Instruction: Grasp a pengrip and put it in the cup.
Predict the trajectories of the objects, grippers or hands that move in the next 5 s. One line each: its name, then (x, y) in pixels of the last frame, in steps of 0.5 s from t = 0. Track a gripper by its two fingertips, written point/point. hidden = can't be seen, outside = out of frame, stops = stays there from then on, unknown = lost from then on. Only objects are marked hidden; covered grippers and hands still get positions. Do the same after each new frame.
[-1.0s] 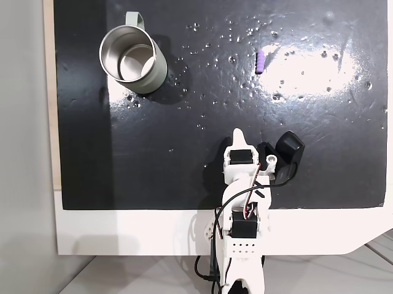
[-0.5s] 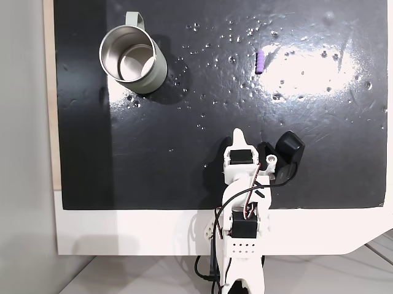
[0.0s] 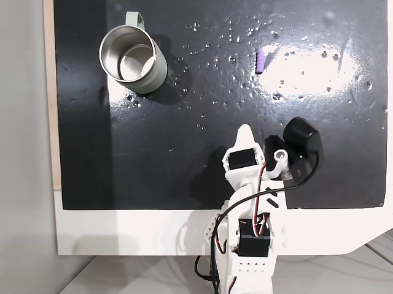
gripper: (250, 125)/(250, 125) (266, 83)/(264, 81) (270, 69)/(242, 60) (280, 65)/(253, 57) (285, 58)/(260, 50) (276, 59)/(255, 53) (272, 61)/(271, 61) (260, 67)/(260, 67) (210, 55)/(210, 54) (158, 54)/(158, 54) (119, 46)/(118, 45)

